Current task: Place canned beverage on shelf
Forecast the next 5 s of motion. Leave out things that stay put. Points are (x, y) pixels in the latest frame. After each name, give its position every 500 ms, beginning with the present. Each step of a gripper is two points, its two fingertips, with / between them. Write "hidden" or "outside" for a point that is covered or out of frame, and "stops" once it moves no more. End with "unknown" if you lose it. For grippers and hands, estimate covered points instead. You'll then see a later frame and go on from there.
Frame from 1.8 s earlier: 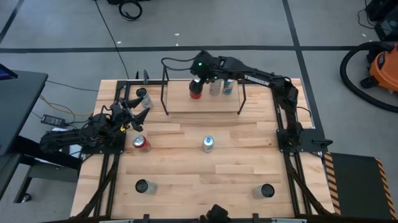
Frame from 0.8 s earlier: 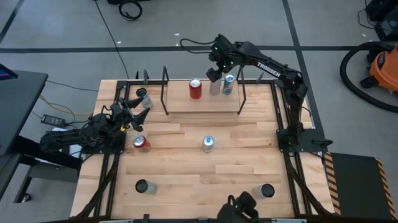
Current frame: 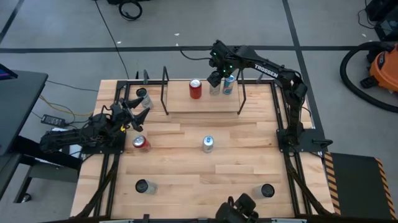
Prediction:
robot's left gripper: (144, 98)/(150, 108) (144, 98)/(150, 108) (144, 98)/(150, 108) (144, 98)/(150, 108) (144, 98)/(150, 108) (144, 98)/(150, 108) (142, 97)/(148, 106) (143, 97)/(149, 107) (141, 95)/(147, 105) (141, 87)/(150, 93) (139, 85)/(150, 90)
robot's right gripper: (212, 82)/(221, 74) (211, 83)/(218, 77) (210, 83)/(218, 77) (210, 83)/(218, 77) (210, 83)/(219, 76) (204, 79)/(211, 71) (194, 87)/(198, 75) (188, 100)/(190, 87) (190, 120)/(191, 104) (203, 93)/(208, 77) (214, 77)/(221, 63)

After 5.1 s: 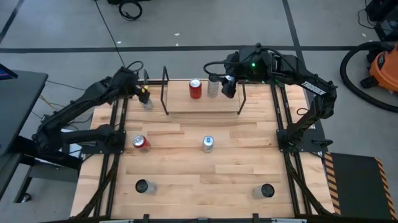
silver can with black lid: (145, 99) (145, 99) (145, 99) (145, 99) (145, 99) (147, 88) (150, 76) (162, 73) (174, 83) (177, 88) (176, 89)
robot's left gripper: (136, 85)/(147, 90) (137, 85)/(148, 89) (139, 88)/(149, 93) (138, 90)/(148, 95) (140, 92)/(149, 96) (142, 88)/(150, 93) (143, 67)/(152, 72) (158, 63)/(164, 71) (174, 74)/(178, 83) (175, 80)/(178, 88) (174, 79)/(178, 87)

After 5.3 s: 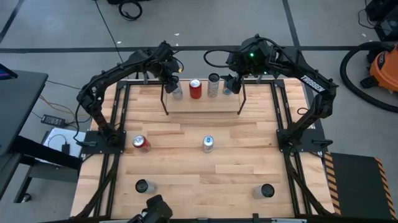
robot's left gripper: (174, 78)/(178, 87) (176, 81)/(179, 89) (177, 81)/(180, 90) (175, 79)/(179, 89) (176, 79)/(180, 90) (173, 69)/(178, 80) (173, 81)/(176, 92) (177, 92)/(178, 104) (173, 96)/(175, 109) (163, 102)/(165, 114) (163, 106)/(165, 118)
robot's right gripper: (220, 77)/(226, 63) (220, 77)/(226, 63) (220, 77)/(226, 63) (220, 78)/(226, 64) (221, 83)/(226, 70) (221, 85)/(226, 72) (217, 113)/(218, 101) (212, 138)/(207, 126) (212, 143)/(205, 131) (212, 146)/(204, 135) (213, 147)/(204, 137)

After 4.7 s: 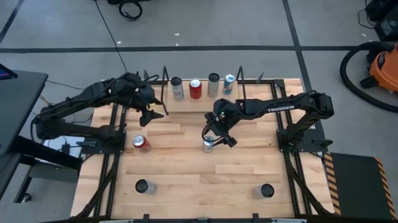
blue and silver can: (208, 144) (208, 144) (207, 140) (206, 135) (209, 124) (221, 102) (231, 92) (231, 97) (230, 101) stops
robot's right gripper: (212, 146)/(203, 136) (212, 148)/(203, 137) (209, 150)/(202, 139) (206, 147)/(201, 138) (202, 132)/(203, 122) (220, 98)/(225, 88) (227, 92)/(235, 85) (226, 100)/(233, 93) stops

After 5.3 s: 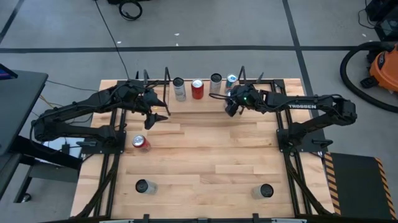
robot's right gripper: (225, 99)/(232, 92) (225, 98)/(232, 91) (225, 98)/(232, 89) (222, 93)/(230, 84) (227, 94)/(236, 87) (227, 97)/(236, 90) (229, 96)/(236, 90) (228, 98)/(236, 92) (230, 98)/(238, 91) (230, 91)/(238, 84) (245, 104)/(252, 95)

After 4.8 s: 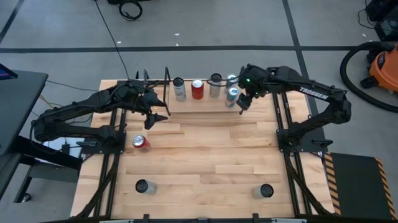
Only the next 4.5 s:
silver can with black lid: (262, 191) (262, 191) (262, 191) (262, 191) (262, 191) (262, 191) hidden hidden hidden (226, 138)
robot's right gripper: (239, 98)/(246, 89) (249, 113)/(255, 104) (246, 126)/(250, 116) (249, 142)/(254, 131) (260, 166)/(269, 156) (262, 187)/(273, 178) (260, 197)/(271, 188) (262, 198)/(271, 190) (252, 187)/(260, 179) (231, 151)/(237, 142)

